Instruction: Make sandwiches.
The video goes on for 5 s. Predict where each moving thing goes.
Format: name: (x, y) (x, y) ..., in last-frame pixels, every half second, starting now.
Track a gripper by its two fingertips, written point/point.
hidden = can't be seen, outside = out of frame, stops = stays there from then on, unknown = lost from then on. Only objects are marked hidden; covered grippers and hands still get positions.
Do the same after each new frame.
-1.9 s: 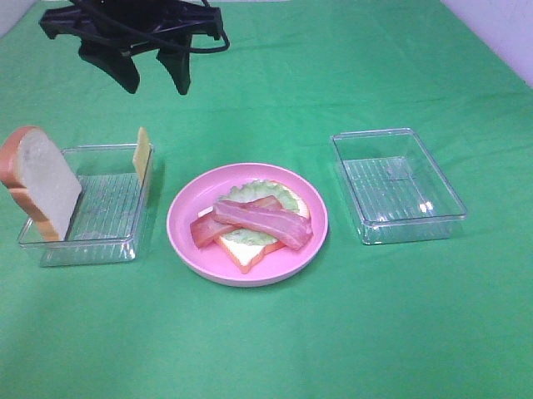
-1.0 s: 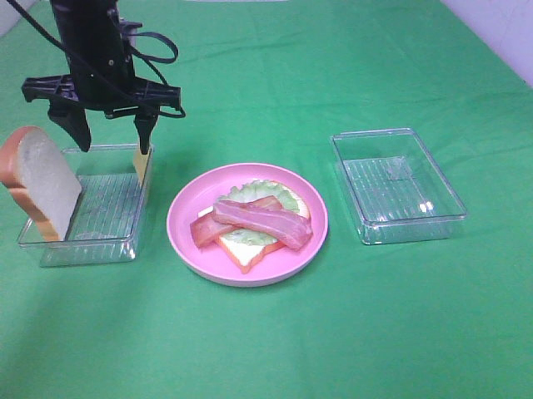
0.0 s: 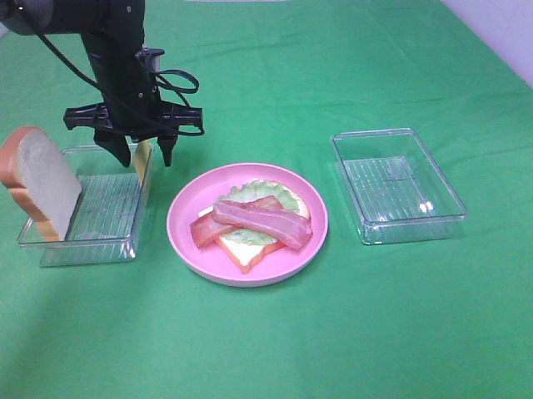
yellow cheese slice: (142, 156) (142, 167) (139, 163) (218, 124) (237, 154) (252, 189) (255, 211) stops
black robot gripper: (127, 166)/(167, 165) (142, 164)/(151, 166) (137, 160)/(144, 163) (216, 121)/(222, 121) (230, 151)/(235, 150) (238, 185)/(244, 185) (220, 197)/(262, 191) (175, 93)/(236, 89) (41, 45)/(113, 39) (0, 85)/(22, 82) (0, 161)/(47, 160)

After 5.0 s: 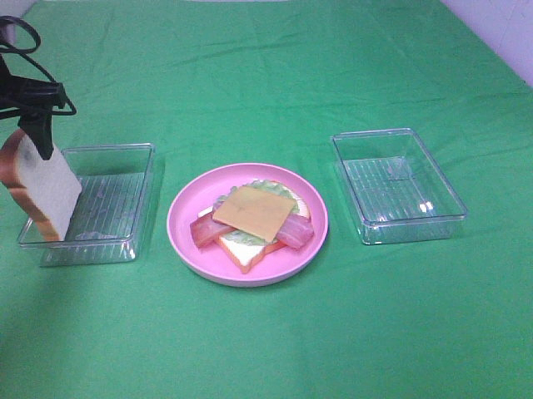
plain white bread slice: (40, 183) (40, 183) (49, 177) (95, 138) (207, 141) (266, 155) (264, 182) (261, 201) (255, 206) stops
black robot gripper: (0, 161)/(47, 160) (1, 180)/(57, 180) (21, 171)/(53, 171) (69, 138)/(96, 130) (181, 146)/(206, 133) (240, 162)/(263, 147) (238, 188)/(260, 173) (219, 194)/(250, 184) (167, 165)/(224, 165) (84, 140)/(112, 138) (0, 116)/(0, 112)

